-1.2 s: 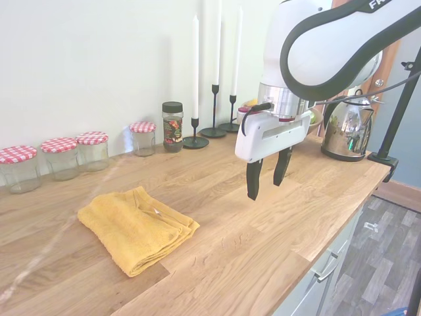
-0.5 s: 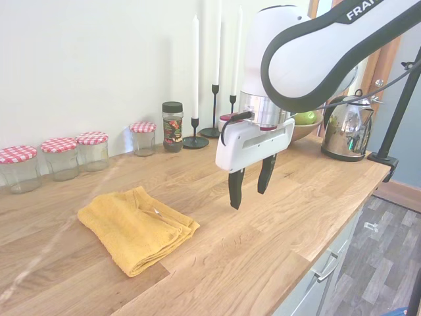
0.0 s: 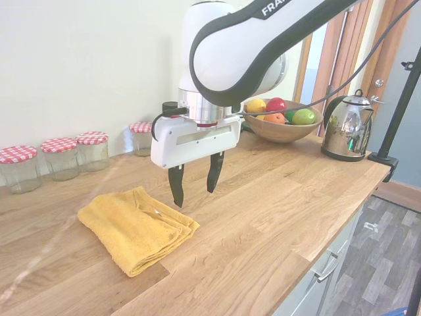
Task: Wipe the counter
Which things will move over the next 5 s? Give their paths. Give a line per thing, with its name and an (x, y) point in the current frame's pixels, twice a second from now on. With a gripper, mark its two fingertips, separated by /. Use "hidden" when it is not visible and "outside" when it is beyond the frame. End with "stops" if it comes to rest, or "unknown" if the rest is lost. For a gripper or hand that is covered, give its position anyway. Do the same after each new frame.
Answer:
yellow folded towel: (136, 228) (136, 228) (136, 228) (137, 228) (138, 228) (140, 227) (143, 225) (149, 223) (179, 203) (217, 184) (249, 169)
robot gripper: (180, 207)/(210, 192) (160, 217)/(192, 200) (141, 226)/(175, 208) (126, 234)/(161, 215) (130, 232)/(158, 215) (133, 230)/(156, 215) (138, 228)/(154, 214) (145, 224)/(156, 212) (177, 206)/(186, 195) (215, 187)/(223, 177) (248, 172)/(255, 163)

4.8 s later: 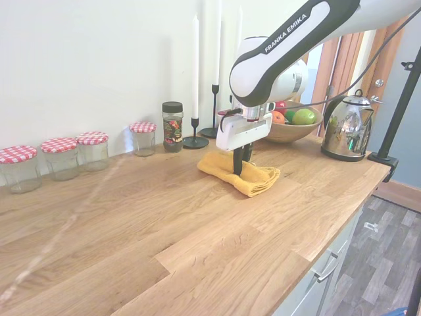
yellow folded towel: (239, 172) (265, 164) (273, 161) (265, 165) (235, 182) (192, 207) (152, 226) (116, 245) (113, 248) (111, 249) (107, 249)
robot gripper: (237, 176)/(245, 167) (263, 167)/(270, 159) (272, 165)/(278, 156) (263, 168)/(270, 159) (232, 185)/(241, 175) (189, 210)/(199, 197) (149, 228)/(160, 214) (112, 245)/(124, 229) (109, 248)/(121, 232) (104, 251)/(122, 230) (91, 253)/(124, 228)

